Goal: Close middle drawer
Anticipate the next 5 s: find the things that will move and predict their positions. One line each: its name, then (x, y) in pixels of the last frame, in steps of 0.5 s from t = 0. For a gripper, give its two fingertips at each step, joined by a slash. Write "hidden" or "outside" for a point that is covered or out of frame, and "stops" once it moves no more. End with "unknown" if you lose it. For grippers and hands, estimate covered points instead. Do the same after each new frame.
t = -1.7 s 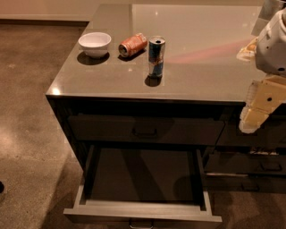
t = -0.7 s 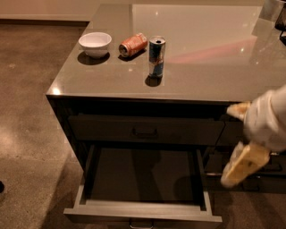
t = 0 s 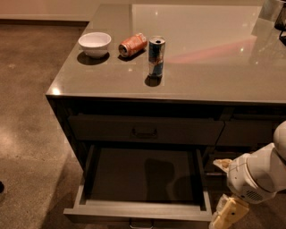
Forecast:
dark gray drawer: (143, 185) (143, 185) (143, 185) (143, 185) (143, 185) (143, 185) (143, 185) (143, 183) (143, 177) (144, 170) (144, 166)
robot gripper: (214, 162)/(213, 227) (202, 168)/(202, 227) (194, 173)/(196, 227) (188, 177)/(191, 227) (181, 182)/(187, 227) (175, 187)/(182, 227) (169, 195)/(173, 227) (162, 198)/(164, 221) (156, 191)/(158, 211) (155, 173)/(157, 212) (157, 164)/(158, 212)

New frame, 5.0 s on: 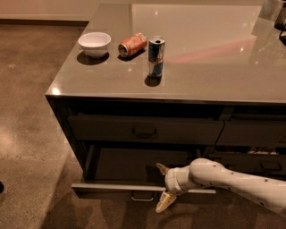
dark gray drawer: (144, 166) (144, 166) (144, 170) (143, 174) (143, 175) (143, 176) (143, 176) (143, 176) (143, 176) (144, 174) (144, 168)
robot gripper: (157, 164)/(158, 212) (160, 179)/(162, 211) (164, 191)/(165, 207) (166, 198)/(167, 204) (167, 199)/(167, 205) (168, 201)/(168, 206) (168, 202)/(168, 206) (168, 202)/(168, 206) (168, 202)/(168, 206) (168, 198)/(170, 212) (169, 185)/(176, 227)

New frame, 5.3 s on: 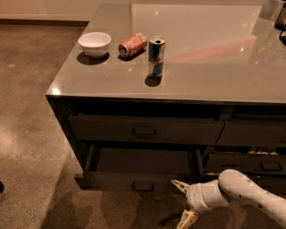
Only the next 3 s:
dark gray drawer: (144, 160) (145, 155) (145, 153) (145, 153) (145, 153) (146, 146) (146, 142)
robot gripper: (171, 181)/(178, 227) (170, 192)/(175, 224) (172, 205)/(172, 212) (174, 197)/(174, 201) (172, 187)/(172, 190) (168, 181)/(168, 183) (165, 174)/(165, 177)

